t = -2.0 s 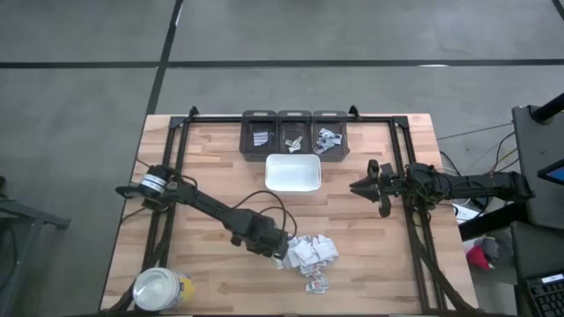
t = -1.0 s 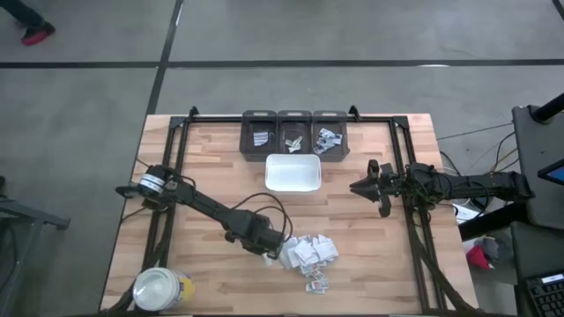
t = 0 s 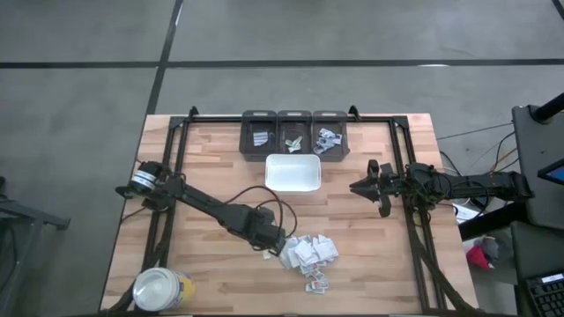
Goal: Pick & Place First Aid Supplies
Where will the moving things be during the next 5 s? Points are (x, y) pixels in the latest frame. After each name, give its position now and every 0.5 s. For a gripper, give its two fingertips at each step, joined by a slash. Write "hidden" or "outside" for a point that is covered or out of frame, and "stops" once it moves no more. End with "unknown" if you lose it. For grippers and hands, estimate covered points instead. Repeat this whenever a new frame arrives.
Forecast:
robot's left gripper: (266, 240)/(266, 240) (268, 230)/(268, 230) (277, 230)/(278, 230) (270, 230)/(278, 234) (267, 230)/(276, 234) (266, 230)/(271, 232) (267, 229)/(270, 231) (272, 224)/(275, 225) (295, 203)/(298, 205) (297, 135)/(299, 137) (292, 118)/(294, 120)

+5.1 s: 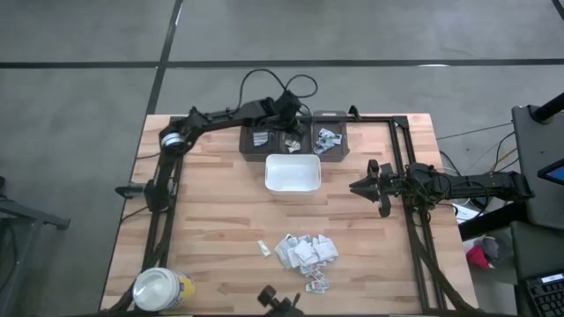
robot's left gripper: (292, 122)/(293, 123) (294, 132)/(296, 134) (293, 130)/(298, 134) (287, 149)/(293, 153) (280, 204)/(287, 208) (258, 240)/(266, 242) (252, 244)/(260, 245) (253, 242)/(260, 243) (254, 245)/(261, 246) (251, 240)/(257, 241) (253, 239)/(254, 239)

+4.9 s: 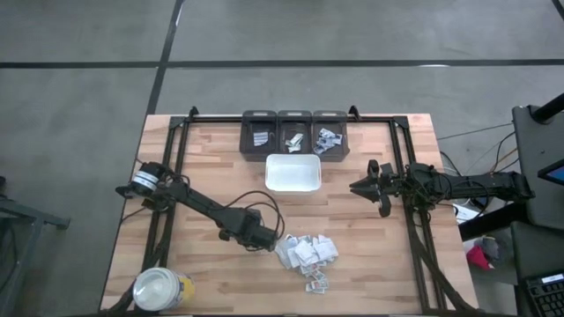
robot's left gripper: (253, 239)/(254, 240) (270, 233)/(270, 233) (298, 158)/(298, 158) (286, 101)/(286, 101) (291, 119)/(291, 119) (293, 130)/(293, 130) (292, 130)/(293, 131) (294, 123)/(299, 126) (295, 150)/(300, 155) (281, 220)/(287, 226) (282, 241)/(285, 248)

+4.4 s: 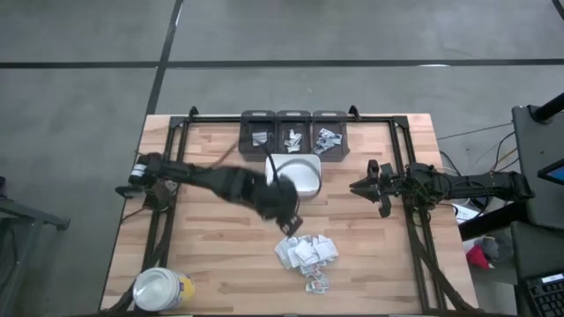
large white gauze packet: (285, 256) (285, 256) (285, 256) (285, 256) (285, 256) (283, 258) (279, 260) (276, 263) stops
robot's left gripper: (287, 209)/(293, 215) (283, 241)/(287, 248) (279, 235)/(282, 242) (282, 232)/(285, 239) (281, 233)/(284, 240) (283, 236)/(286, 242) (284, 240)/(286, 247) (278, 244)/(280, 248) (272, 241)/(275, 246) (272, 248)/(275, 252) (266, 248)/(270, 251)

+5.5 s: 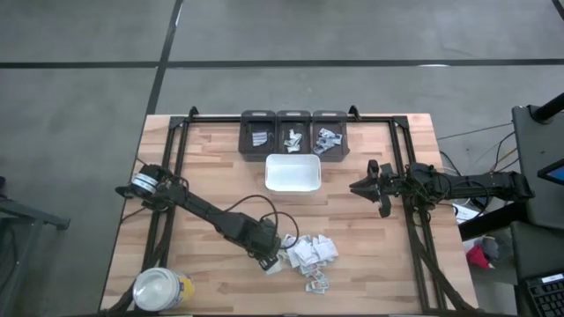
large white gauze packet: (272, 263) (272, 263) (273, 262) (273, 262) (275, 262) (276, 261) (272, 228) (263, 143) (259, 128) (258, 125) (259, 136)
robot's left gripper: (262, 247)/(265, 251) (263, 248)/(266, 252) (261, 251)/(264, 255) (263, 253)/(263, 253) (265, 252)/(265, 252) (269, 249)/(269, 249) (267, 221)/(267, 221) (250, 140)/(250, 140) (246, 111)/(246, 111) (251, 118)/(251, 118) (252, 130)/(252, 130)

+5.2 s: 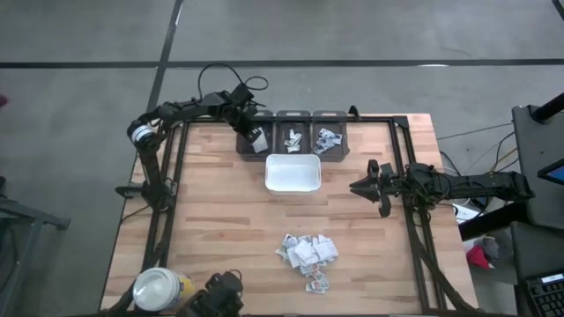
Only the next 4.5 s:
robot's left gripper: (251, 131)/(251, 131) (252, 122)/(252, 122) (246, 124)/(250, 128) (254, 125)/(259, 130) (276, 157)/(280, 164) (288, 215)/(292, 223) (297, 235)/(301, 243) (295, 238)/(300, 245) stops

